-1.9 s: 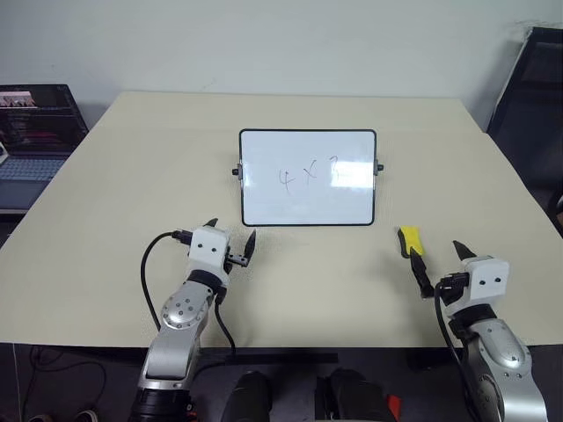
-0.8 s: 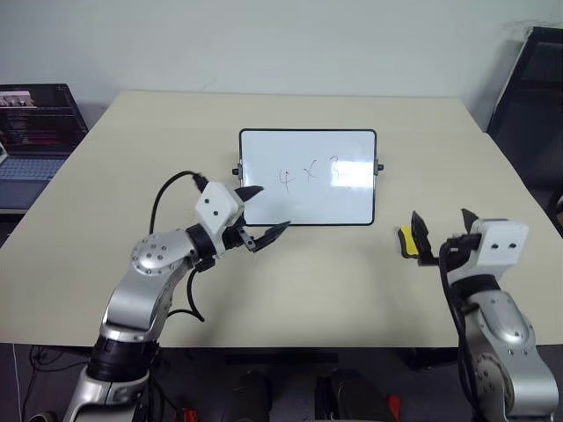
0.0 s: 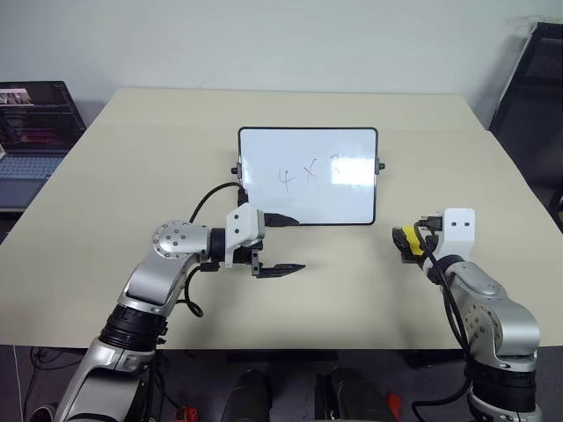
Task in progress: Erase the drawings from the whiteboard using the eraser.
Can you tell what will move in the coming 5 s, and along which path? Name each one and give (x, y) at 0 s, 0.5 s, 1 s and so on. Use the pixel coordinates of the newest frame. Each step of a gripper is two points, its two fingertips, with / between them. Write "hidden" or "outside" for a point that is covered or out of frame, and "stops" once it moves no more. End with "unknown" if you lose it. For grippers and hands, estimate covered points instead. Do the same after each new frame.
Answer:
yellow and black eraser: (410, 242) (410, 242) (411, 241) (409, 237) (391, 214) (367, 187) (344, 161) (340, 161) (340, 185) (344, 181) (345, 193)
left gripper: (299, 222)/(306, 266) (309, 226)/(314, 269) (311, 224)/(317, 268) (303, 212)/(315, 251) (293, 195)/(315, 227) (289, 186)/(316, 215) (285, 177)/(317, 202) (284, 175)/(317, 200) (284, 176)/(317, 200) (285, 179)/(317, 204) (283, 184)/(315, 208)
right gripper: (393, 229)/(436, 229) (391, 233)/(432, 233) (398, 236)/(422, 235) (396, 229)/(421, 229) (377, 207)/(401, 204) (355, 184)/(377, 179) (333, 161)/(353, 153) (328, 161)/(348, 153) (328, 185)/(348, 176) (332, 181)/(353, 172) (333, 193)/(354, 184)

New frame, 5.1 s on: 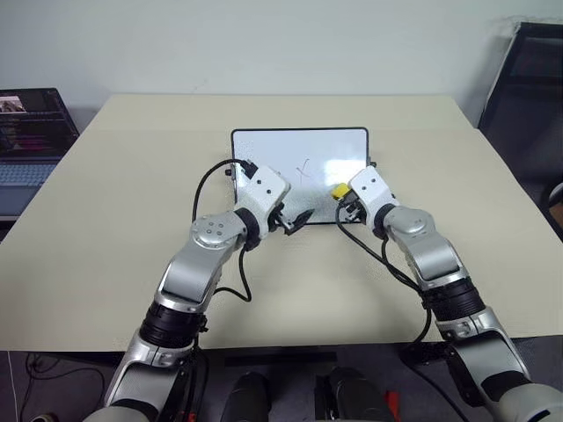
yellow and black eraser: (345, 196) (353, 187) (344, 184) (331, 164) (323, 156) (316, 175) (320, 164) (314, 176) (302, 171) (325, 182) (336, 194)
left gripper: (282, 186)/(315, 209) (234, 195)/(272, 212) (237, 192)/(275, 208) (249, 183)/(285, 202) (260, 178)/(294, 201) (265, 181)/(297, 205) (268, 185)/(300, 209) (271, 185)/(303, 209) (272, 186)/(304, 211) (273, 187)/(304, 212) (260, 192)/(293, 214)
right gripper: (333, 197)/(354, 187) (335, 183)/(359, 182) (327, 181)/(350, 176) (315, 163)/(338, 155) (311, 157)/(332, 147) (307, 178)/(325, 167) (311, 168)/(328, 156) (305, 180)/(321, 166) (294, 177)/(308, 162) (314, 187)/(331, 174) (322, 195)/(342, 187)

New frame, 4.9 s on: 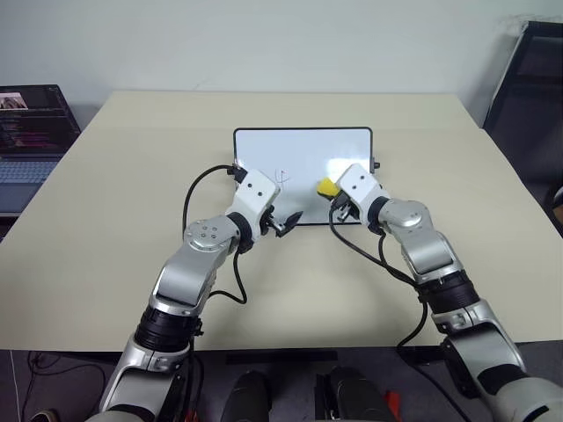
yellow and black eraser: (332, 191) (352, 207) (325, 192) (304, 183) (295, 182) (293, 177) (296, 172) (296, 176) (286, 184) (300, 176) (337, 179)
left gripper: (272, 187)/(304, 212) (214, 211)/(252, 223) (224, 191)/(263, 205) (232, 185)/(269, 202) (238, 189)/(274, 209) (242, 192)/(276, 213) (244, 194)/(277, 217) (245, 197)/(278, 220) (246, 197)/(279, 221) (249, 198)/(281, 222) (257, 198)/(288, 223)
right gripper: (318, 193)/(339, 183) (334, 202)/(357, 202) (307, 190)/(328, 184) (290, 186)/(308, 174) (286, 188)/(299, 172) (287, 185)/(297, 168) (291, 180)/(300, 162) (292, 185)/(300, 166) (283, 193)/(290, 175) (296, 185)/(304, 166) (329, 184)/(341, 170)

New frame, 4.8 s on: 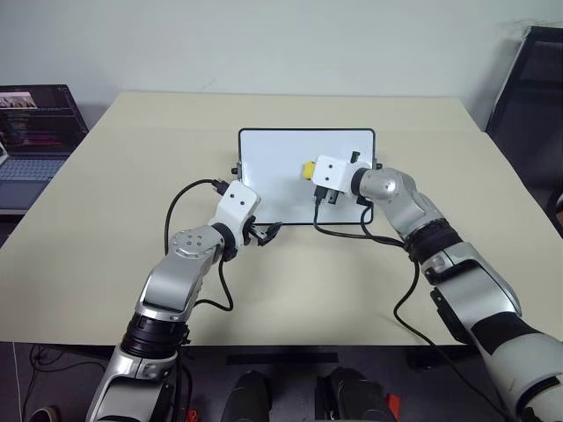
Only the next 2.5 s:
yellow and black eraser: (318, 172) (365, 188) (398, 209) (404, 229) stops
left gripper: (251, 198)/(282, 222) (267, 198)/(296, 224) (294, 202)/(315, 233) (327, 211)/(336, 250) (329, 213)/(336, 253) (303, 205)/(320, 239)
right gripper: (312, 181)/(321, 163) (354, 188)/(372, 182) (383, 203)/(407, 204) (392, 222)/(416, 222) (393, 220)/(423, 221) (387, 207)/(432, 208)

